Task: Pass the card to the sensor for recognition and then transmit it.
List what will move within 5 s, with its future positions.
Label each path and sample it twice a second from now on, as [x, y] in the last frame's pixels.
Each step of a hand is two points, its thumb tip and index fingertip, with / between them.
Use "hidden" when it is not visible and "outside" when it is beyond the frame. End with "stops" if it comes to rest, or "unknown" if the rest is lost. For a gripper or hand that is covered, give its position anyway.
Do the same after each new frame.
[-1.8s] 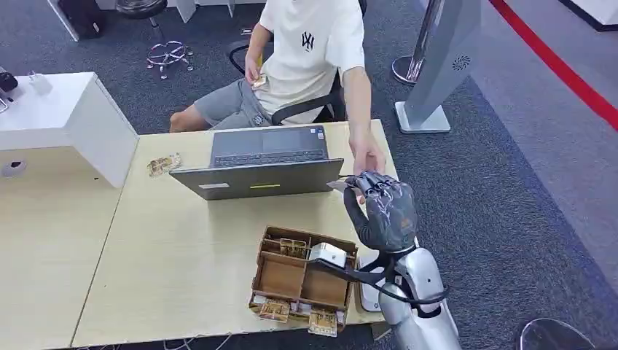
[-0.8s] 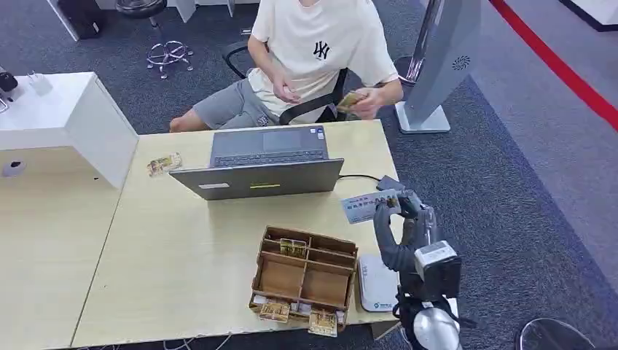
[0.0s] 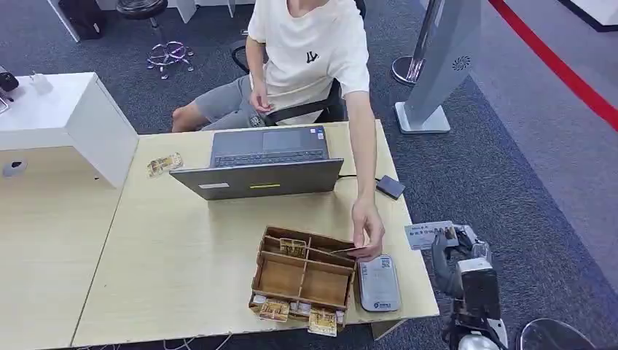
white ID card: [431, 235] [415, 252] [385, 275] [388, 275] [387, 275] [385, 277] [386, 277] stops
gold patterned card: [348, 251] [334, 234] [334, 244] [332, 247] [331, 247] [330, 245] [329, 242] [328, 238] stops
brown cardboard organizer box: [304, 277] [299, 274] [299, 274] [299, 274] [299, 274] [299, 272] stops
robot hand: [440, 235]/[448, 230] [425, 251]/[432, 247] [395, 270]/[404, 261] [398, 271]/[405, 260] [394, 272]/[399, 261] [392, 273]/[397, 262] [393, 273]/[397, 262] stops
human hand on the left: [266, 102]/[267, 109] [268, 102]/[270, 109] [269, 101]/[274, 107] [267, 100]/[270, 107] [264, 101]/[270, 108] [231, 99]/[231, 106] [203, 97]/[199, 105] [202, 99]/[198, 107] stops
human hand on the right: [358, 245]/[354, 254] [350, 231]/[342, 241] [348, 240]/[350, 247] [341, 243]/[349, 247] [336, 233]/[351, 253] [333, 229]/[350, 253] [332, 227]/[350, 251] [326, 219]/[349, 248] [322, 219]/[346, 246] [326, 220]/[343, 245] [332, 219]/[343, 243]

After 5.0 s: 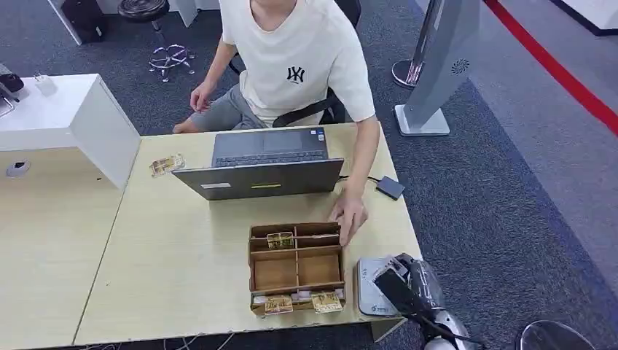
white ID card: [387, 273] [415, 230] [370, 197] [310, 156] [240, 104] [220, 72] [232, 73] stops
robot hand: [393, 270]/[398, 257] [422, 234]/[425, 225] [378, 202]/[377, 193] [317, 163]/[317, 149] [306, 178]/[308, 136] [303, 212]/[310, 158] [296, 237]/[302, 195] [289, 254]/[287, 226] [295, 257]/[291, 233] [313, 249]/[310, 222] [327, 243]/[325, 217]
human hand on the left: [204, 102]/[199, 111] [210, 95]/[205, 104] [212, 83]/[210, 91] [211, 72]/[209, 81] [211, 69]/[206, 76] [227, 67]/[220, 73] [236, 67]/[229, 72] [236, 68]/[228, 73] [234, 71]/[227, 77] [235, 73]/[227, 78] [234, 68]/[223, 73]
human hand on the right: [332, 219]/[343, 243] [358, 167]/[374, 185] [340, 159]/[367, 174] [290, 146]/[322, 148] [241, 100]/[250, 108] [228, 76]/[225, 85] [237, 77]/[233, 85] stops

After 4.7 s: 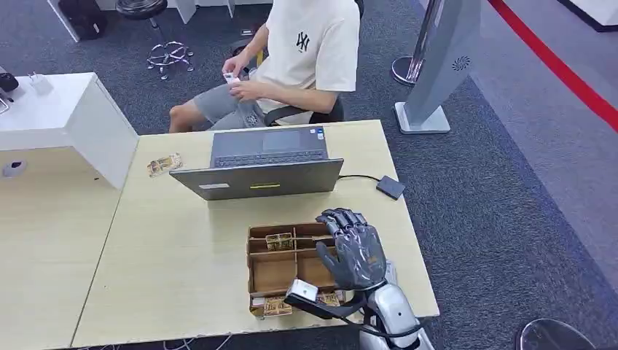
white ID card: [232, 79] [231, 73] [237, 75] [234, 80] [233, 75] [233, 73] [235, 76] [235, 72] [237, 68] stops
gold patterned card: [325, 238] [325, 237] [326, 237] [327, 237] [328, 233] [343, 210] [357, 197] [342, 191] [315, 177] [291, 162] [294, 151]
robot hand: [320, 246]/[318, 219] [331, 241]/[330, 217] [336, 247]/[336, 219] [339, 244]/[337, 228] [342, 240]/[339, 229] [361, 220]/[361, 212] [378, 208]/[378, 201] [362, 204]/[361, 192] [334, 190]/[332, 176] [309, 171]/[305, 157] [309, 159]/[305, 145]
human hand on the right: [238, 83]/[230, 89] [238, 76]/[230, 84] [236, 75]/[231, 84] [234, 75]/[225, 86] [235, 70]/[223, 80] [237, 72]/[225, 79] [236, 76]/[227, 81] [237, 71]/[227, 75] [239, 68]/[229, 72] [240, 68]/[232, 73] [253, 53]/[241, 60]

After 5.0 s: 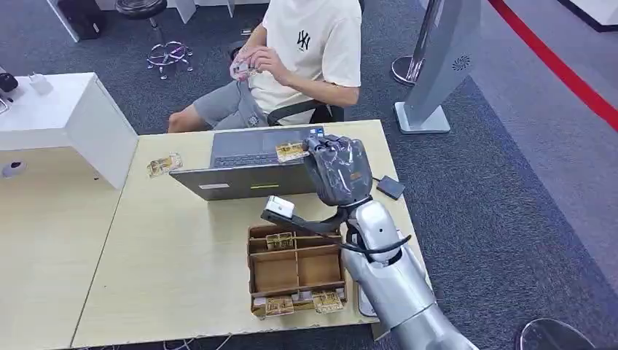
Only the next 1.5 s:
gold patterned card: [294, 151] [300, 151] [285, 120] hidden
robot hand: [309, 159]/[305, 145] [317, 159]/[312, 144] [313, 162]/[318, 133] [309, 181]/[365, 103]
human hand on the right: [253, 53]/[241, 60] [297, 114]/[299, 140] [287, 108]/[281, 129] [238, 64]/[234, 71]

